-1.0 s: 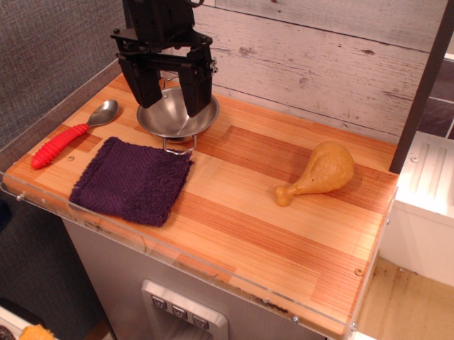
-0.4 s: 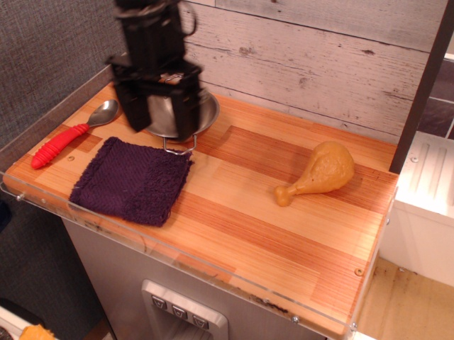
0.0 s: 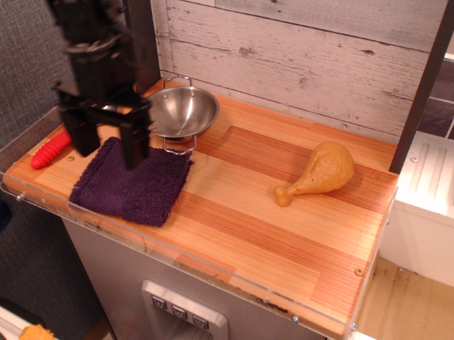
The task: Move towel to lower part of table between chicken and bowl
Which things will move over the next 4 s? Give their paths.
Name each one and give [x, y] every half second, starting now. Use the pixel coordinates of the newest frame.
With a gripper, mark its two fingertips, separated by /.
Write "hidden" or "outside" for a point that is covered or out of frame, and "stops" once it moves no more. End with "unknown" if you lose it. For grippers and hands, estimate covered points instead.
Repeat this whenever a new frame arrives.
purple towel: [133, 181] [133, 181] [133, 181] [137, 182] [175, 206] [222, 222] [230, 226] stops
toy chicken drumstick: [322, 171] [322, 171] [322, 171] [322, 171] [325, 171] [332, 169] [338, 168] stops
black robot gripper: [87, 154]/[135, 166] [94, 170]/[140, 183] [106, 174]/[148, 185] [115, 176]/[156, 190] [154, 197]/[195, 217] [196, 205]/[240, 228] [175, 176]/[226, 200] [158, 110]/[213, 126] [157, 91]/[208, 110]

